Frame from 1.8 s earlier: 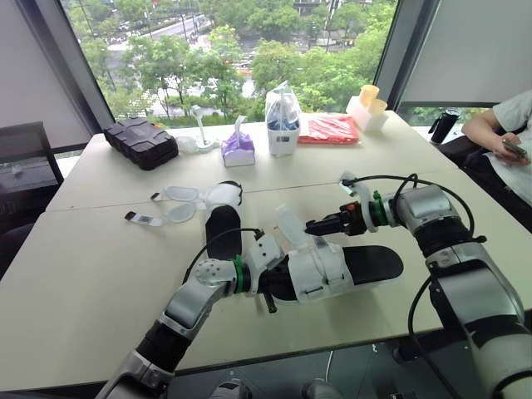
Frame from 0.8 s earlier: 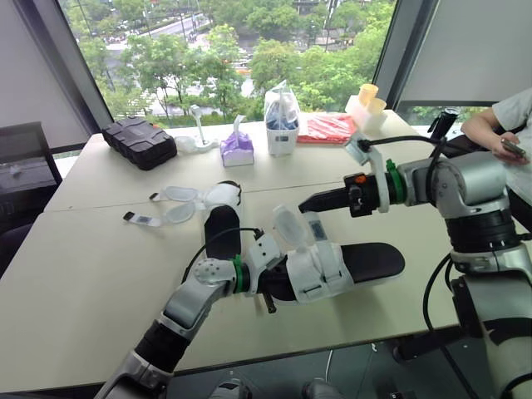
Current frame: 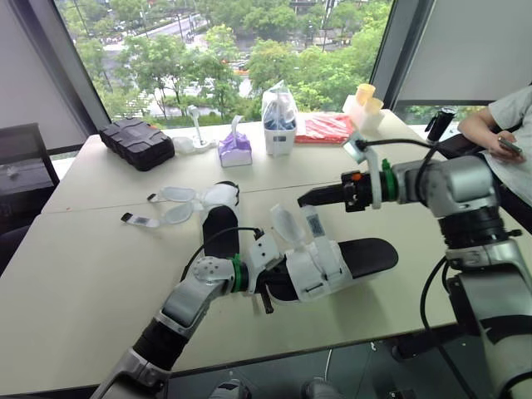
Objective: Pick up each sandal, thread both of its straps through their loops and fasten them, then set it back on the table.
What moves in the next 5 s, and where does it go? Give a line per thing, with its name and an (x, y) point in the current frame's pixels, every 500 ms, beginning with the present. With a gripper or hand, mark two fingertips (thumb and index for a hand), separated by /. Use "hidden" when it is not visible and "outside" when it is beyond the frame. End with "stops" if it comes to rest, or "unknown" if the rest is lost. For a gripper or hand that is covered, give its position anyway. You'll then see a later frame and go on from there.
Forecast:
white sandal with black insole: (331, 268) (331, 268) (335, 275) (336, 277) (336, 278) (337, 278) (337, 278) (337, 278) (336, 277) (335, 275) (334, 273)
right gripper: (298, 199)/(299, 203) (300, 214)/(302, 218) (309, 233)/(310, 238) (309, 231)/(309, 235) (306, 224)/(306, 227) (303, 216)/(303, 219) (291, 209)/(287, 217) (278, 202)/(272, 215) (275, 207)/(268, 220) (286, 229)/(282, 236) (293, 250)/(295, 254)

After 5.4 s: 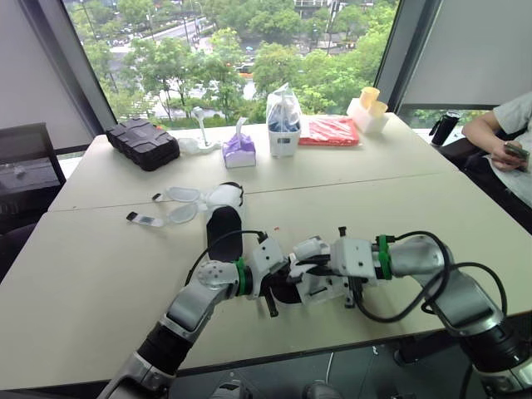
right gripper: (295, 263)/(304, 271) (306, 283)/(309, 288) (334, 286)/(355, 327) (365, 269)/(373, 316) (350, 295)/(355, 327) (329, 309)/(329, 327) (313, 318)/(309, 326) (310, 303)/(308, 307) (301, 263)/(299, 266) (303, 268)/(301, 271) (303, 272)/(301, 275)

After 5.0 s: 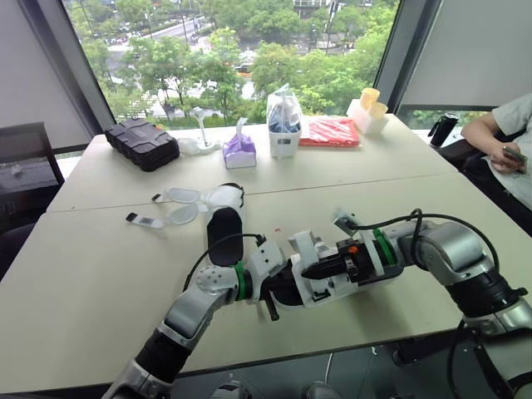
right gripper: (303, 272)/(301, 275) (303, 276)/(302, 280) (304, 281)/(303, 285) (305, 285)/(303, 289) (316, 273)/(309, 325) (339, 289)/(343, 332) (333, 292)/(328, 330) (327, 293)/(319, 329) (324, 297)/(318, 325) (322, 302)/(321, 317) (321, 304)/(321, 317)

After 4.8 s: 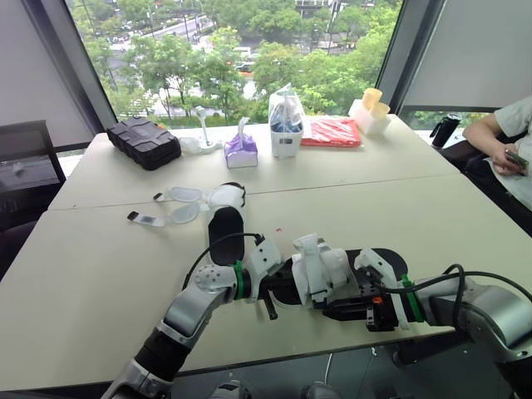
right gripper: (321, 305)/(322, 313) (320, 302)/(319, 323) (324, 299)/(320, 325) (319, 301)/(317, 318) (315, 302)/(314, 312) (314, 316)/(314, 322) (319, 350)/(319, 358) (330, 362)/(333, 370) (328, 328)/(329, 336) (309, 268)/(309, 276) (307, 243)/(302, 266)

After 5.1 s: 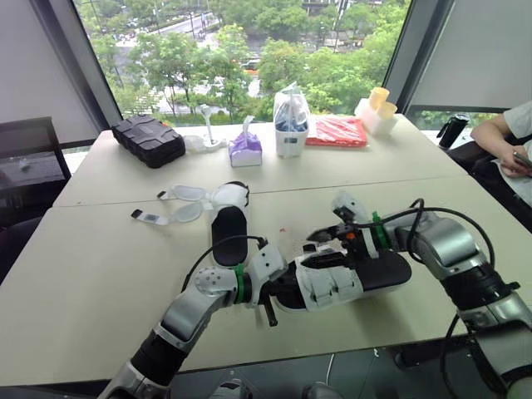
white sandal with black insole: (341, 278) (341, 278) (341, 278) (340, 277) (339, 273) (338, 272) (337, 274) (337, 275) (334, 274) (332, 273) (330, 273)
left gripper: (313, 285)/(313, 289) (313, 285)/(313, 289) (313, 285)/(313, 289) (311, 285)/(311, 289) (310, 284)/(310, 288) (309, 286)/(309, 290) (309, 290)/(309, 294) (309, 294)/(309, 298) (293, 280)/(293, 284) (276, 266)/(276, 269) (263, 255)/(263, 257)
right gripper: (307, 239)/(300, 263) (306, 241)/(299, 262) (303, 244)/(300, 253) (296, 240)/(296, 245) (290, 230)/(290, 235) (290, 225)/(289, 235) (293, 225)/(291, 243) (296, 225)/(293, 252) (313, 221)/(312, 252) (329, 217)/(332, 252) (332, 225)/(335, 256)
human hand: (524, 152)/(528, 171) (524, 152)/(528, 171) (525, 153)/(529, 172) (524, 152)/(528, 171) (521, 150)/(526, 169) (519, 150)/(524, 169) (516, 151)/(522, 170) (514, 151)/(520, 170) (510, 149)/(516, 167) (507, 146)/(512, 164) (504, 144)/(509, 161)

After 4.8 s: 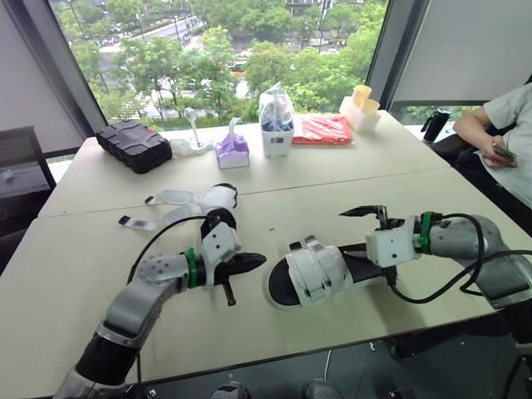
white sandal with black insole: (331, 273) (329, 273) (327, 274) (337, 256) (349, 232) (362, 209) (364, 207) (361, 208) (375, 213) stops
left gripper: (266, 258)/(266, 260) (259, 250)/(259, 253) (252, 243)/(252, 246) (250, 239)/(250, 242) (248, 236)/(248, 239) (246, 233)/(246, 236) (243, 233)/(243, 235) (226, 207)/(230, 211) (212, 173)/(226, 209) (206, 182)/(231, 200) (205, 188)/(234, 192)
right gripper: (339, 214)/(343, 253) (321, 241)/(322, 260) (303, 267)/(301, 267) (311, 247)/(312, 243) (327, 215)/(332, 212) (342, 183)/(352, 180) (343, 187)/(365, 168) (366, 207)/(352, 232) (349, 212)/(333, 245) (345, 211)/(330, 244) (342, 209)/(327, 243)
human hand: (505, 145)/(510, 162) (504, 143)/(509, 161) (504, 142)/(508, 159) (502, 140)/(505, 157) (499, 139)/(500, 154) (497, 138)/(496, 151) (491, 134)/(498, 152) (487, 135)/(494, 153) (507, 142)/(513, 162) (509, 144)/(514, 162) (511, 145)/(515, 162)

